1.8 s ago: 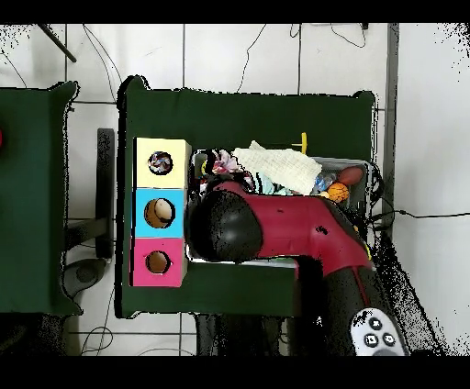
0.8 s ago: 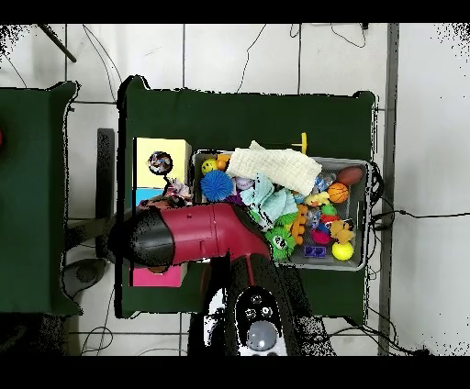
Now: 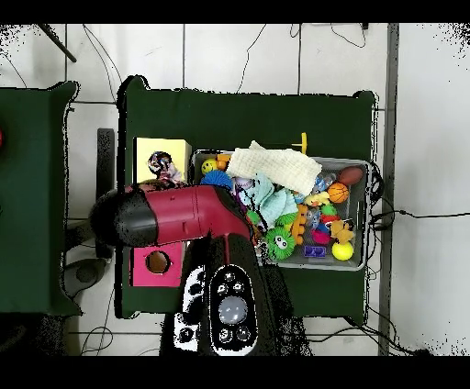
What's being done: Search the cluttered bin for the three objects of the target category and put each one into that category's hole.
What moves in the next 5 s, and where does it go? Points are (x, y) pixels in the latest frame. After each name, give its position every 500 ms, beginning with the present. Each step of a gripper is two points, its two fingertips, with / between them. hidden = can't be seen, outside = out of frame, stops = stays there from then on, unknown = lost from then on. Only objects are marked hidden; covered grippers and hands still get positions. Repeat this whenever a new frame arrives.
pink floral cloth: (169, 175) (166, 155) (168, 157) (168, 160) (162, 160) (162, 160) (160, 162) (159, 163) (159, 163) (161, 162) (162, 161)
gripper: (165, 180)/(165, 180) (162, 163)/(162, 163) (169, 168)/(170, 168) (171, 171)/(171, 171) (163, 171)/(163, 171) (161, 171)/(161, 171) (161, 174)/(161, 174) (154, 178)/(154, 178) (154, 178)/(154, 178) (149, 170)/(165, 171) (151, 170)/(167, 170)

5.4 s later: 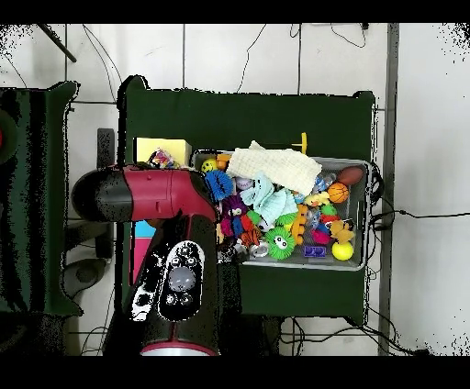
gripper: (149, 169)/(165, 169) (138, 158)/(156, 159) (142, 151)/(142, 151) (143, 150)/(143, 150) (169, 148)/(169, 148) (195, 150)/(195, 150) (192, 145)/(192, 145) (184, 146)/(184, 146) (180, 146)/(180, 146) stops

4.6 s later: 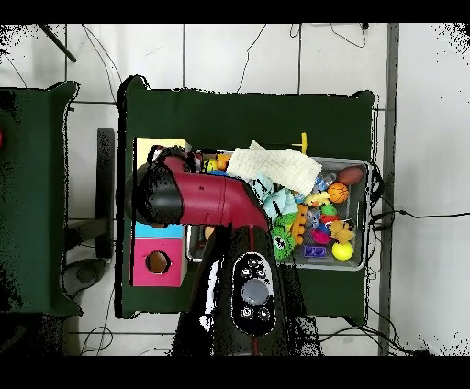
pink floral cloth: hidden hidden (170, 166) (170, 166) (170, 166) (168, 169) (153, 170) (150, 168) (152, 166) (157, 163) hidden
gripper: (180, 147)/(180, 147) (180, 150)/(180, 150) (177, 150)/(177, 150) (177, 152)/(177, 152) (177, 158)/(177, 158) (160, 162)/(160, 162) (126, 168)/(126, 168) (131, 167)/(131, 167) (138, 164)/(138, 164) (151, 155)/(151, 155) (159, 151)/(159, 151)

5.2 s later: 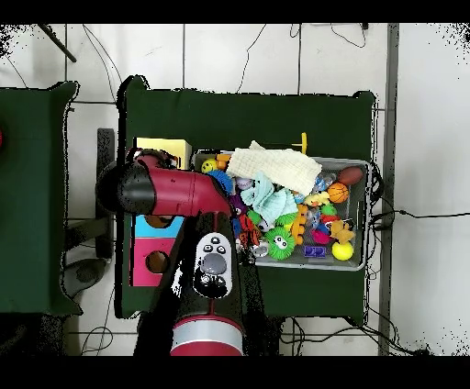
gripper: (159, 151)/(159, 151) (159, 150)/(159, 150) (166, 147)/(166, 147) (171, 141)/(171, 141) (170, 136)/(170, 136) (170, 136)/(170, 136) (163, 138)/(163, 138) (142, 144)/(142, 144) (149, 144)/(149, 144) (191, 146)/(191, 146) (218, 151)/(218, 151)

